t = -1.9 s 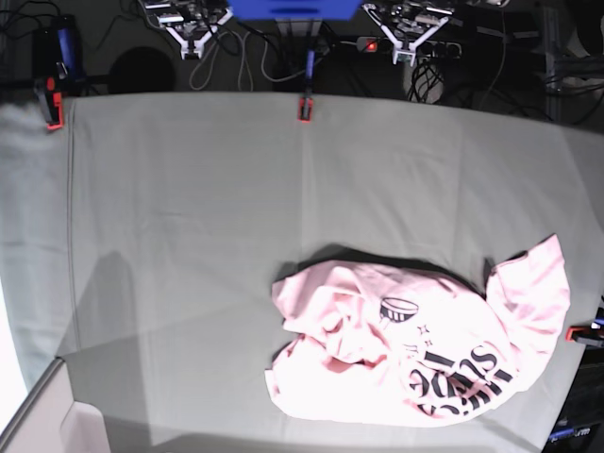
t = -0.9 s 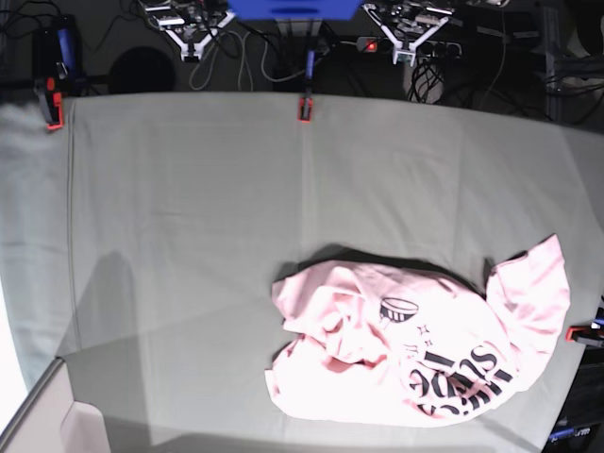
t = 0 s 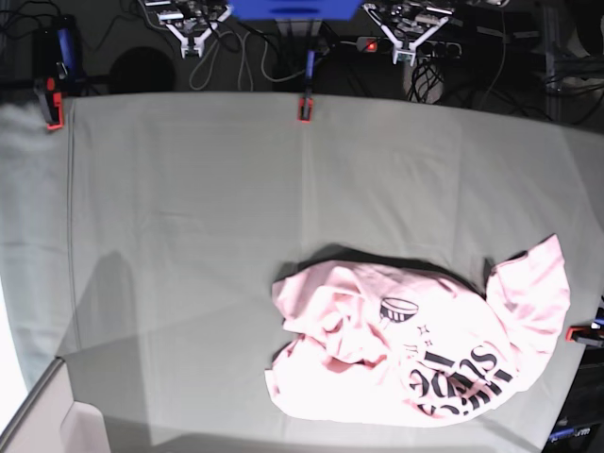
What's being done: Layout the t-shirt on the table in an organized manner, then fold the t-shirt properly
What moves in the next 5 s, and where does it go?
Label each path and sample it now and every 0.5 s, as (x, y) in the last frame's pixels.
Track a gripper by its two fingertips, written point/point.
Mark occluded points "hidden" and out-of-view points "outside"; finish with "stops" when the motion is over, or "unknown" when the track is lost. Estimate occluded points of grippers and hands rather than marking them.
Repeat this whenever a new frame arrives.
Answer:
robot's left gripper: (397, 18)/(397, 18) (397, 18)/(397, 18) (398, 18)/(397, 18) (397, 17)/(397, 17) (398, 17)/(397, 17) outside (482, 76)/(482, 76) (530, 162)/(512, 164) (592, 219)/(573, 231) (577, 239)/(555, 263) (566, 223)/(544, 245)
robot's right gripper: (204, 10)/(203, 11) (204, 11)/(202, 11) (204, 8)/(203, 8) (204, 4)/(203, 4) outside outside (142, 35)/(140, 35) (142, 125)/(141, 125) (173, 199)/(159, 198) (234, 202)/(208, 203) (236, 190)/(211, 191)

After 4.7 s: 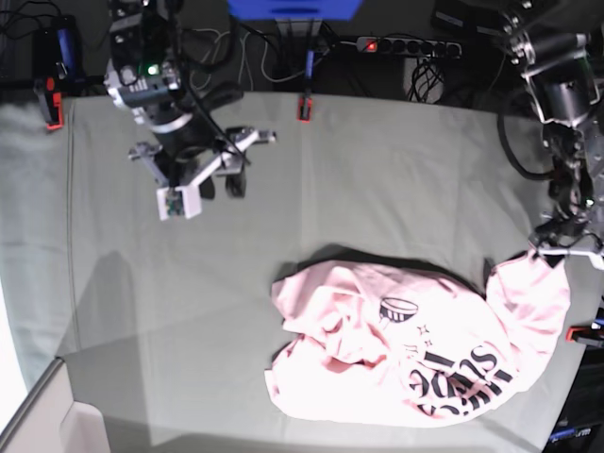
pink t-shirt: (420, 340) (420, 340) (420, 340) (416, 342) (393, 353) (354, 361) (324, 369) (315, 351) (311, 342) stops
robot's left gripper: (570, 237)/(548, 259) (565, 227)/(547, 246) (559, 240)/(542, 259) (551, 247)/(551, 247) outside outside (148, 440)/(128, 432) (326, 395)/(303, 399) (440, 301)/(418, 306) (416, 294)/(394, 298) (398, 315)/(396, 316)
robot's right gripper: (236, 191)/(211, 192) (231, 188)/(205, 190) (224, 182)/(199, 184) (224, 183)/(199, 185) (194, 171)/(170, 172) (140, 151)/(117, 149) (139, 149)/(116, 146) (141, 156)/(119, 153) (165, 170)/(142, 169) (165, 171)/(141, 170) (163, 180)/(139, 179)

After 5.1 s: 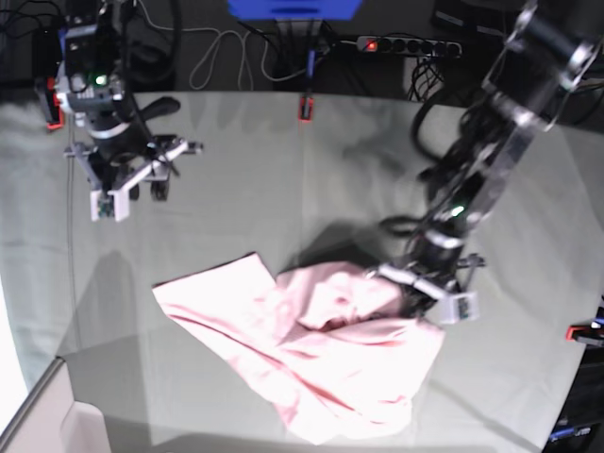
pink t-shirt: (313, 341) (375, 293) (399, 274) (399, 274) (391, 275) (299, 267) (230, 260) (228, 256) (227, 256) (227, 255) (258, 260)
robot's left gripper: (410, 316)/(408, 316) (524, 256)/(522, 257) (514, 243)/(512, 243) (516, 237)/(514, 237) (513, 214)/(490, 220) (509, 225)/(472, 237) (427, 217)/(389, 224) (401, 221)/(363, 226) (397, 228)/(368, 232) (382, 227)/(380, 227) (508, 233)/(507, 234)
robot's right gripper: (161, 192)/(137, 191) (216, 246)/(181, 251) (297, 209)/(263, 224) (273, 211)/(264, 215) (245, 254)/(243, 255) (95, 320)/(92, 319) outside outside stops

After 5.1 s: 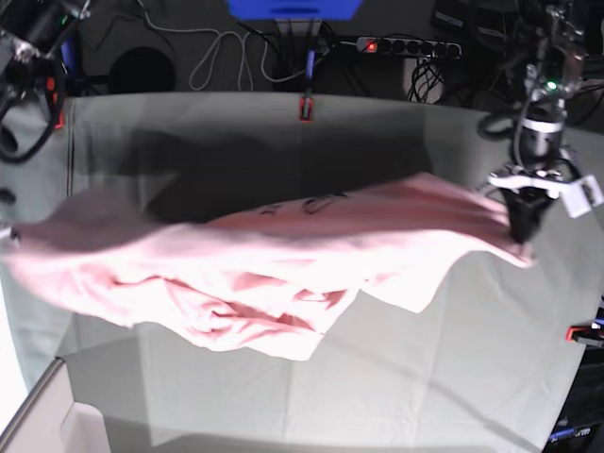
pink t-shirt: (264, 261) (274, 262) (274, 261) (274, 261) (274, 261) (277, 278) (282, 365) (242, 432) (250, 384) (261, 342) (275, 306)
robot's left gripper: (520, 237)/(519, 238) (518, 306)/(516, 307) (514, 290)/(512, 291) (512, 283)/(511, 284) (513, 277)/(511, 278) (532, 332)/(530, 333) outside outside (480, 451)/(478, 451) (504, 267)/(503, 268) (518, 218)/(496, 231)
robot's right gripper: outside (11, 301)/(9, 300) (110, 219)/(84, 217) (119, 198)/(83, 193) (124, 198)/(115, 198) (62, 278)/(61, 278) outside outside (35, 419)/(33, 419) (71, 267)/(70, 267) (86, 248)/(85, 248)

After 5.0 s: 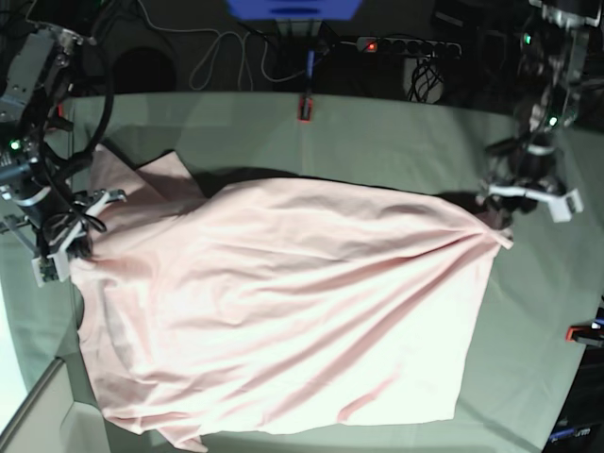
pink t-shirt: (276, 304) (274, 303) (274, 302) (276, 299) (280, 293) (279, 312) (270, 388) (270, 415) (285, 367) (300, 320) (306, 305)
robot's left gripper: (521, 214)/(498, 227) (528, 227)/(508, 245) (511, 217)/(492, 236) (496, 206)/(495, 207) (535, 187)/(534, 188) (574, 235)/(573, 236) outside outside outside (538, 257)/(537, 258) (537, 192)/(536, 193)
robot's right gripper: (86, 248)/(85, 248) (88, 238)/(87, 238) (88, 234)/(87, 234) (87, 234)/(86, 234) (77, 214)/(76, 215) (62, 274)/(61, 274) (38, 445)/(37, 445) outside (79, 363)/(78, 363) (79, 256)/(78, 256) (88, 212)/(87, 213)

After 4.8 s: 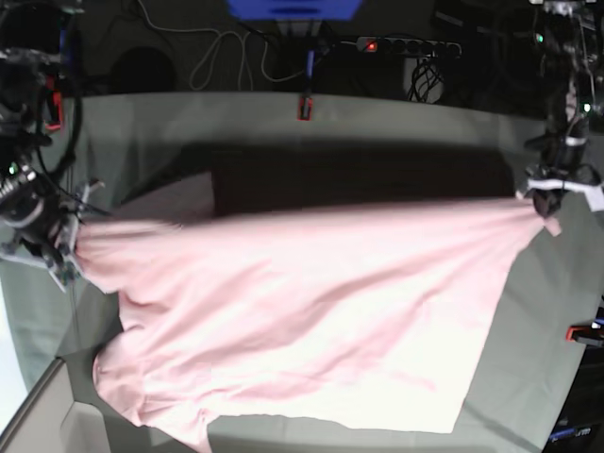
pink t-shirt: (304, 310) (308, 296) (311, 288) (311, 288) (311, 288) (310, 287) (308, 285) (303, 278) (298, 267) (301, 259) (301, 259)
robot's left gripper: (545, 211)/(544, 211) (533, 180)/(532, 180) (535, 179)/(534, 179) (534, 180)/(533, 181) (534, 181)/(533, 181) (533, 180)/(532, 181) (530, 178)/(529, 179) (529, 176)/(528, 176) (538, 177)/(537, 177) (534, 145)/(533, 146) (539, 142)/(525, 156)
robot's right gripper: (67, 248)/(66, 249) (79, 217)/(78, 217) (149, 262)/(149, 263) (145, 258)/(144, 258) (86, 230)/(57, 242) (119, 197)/(92, 206) (119, 201)/(117, 202) (63, 153)/(61, 153) (76, 80)/(74, 80) (75, 69)/(74, 70) (73, 63)/(55, 66)

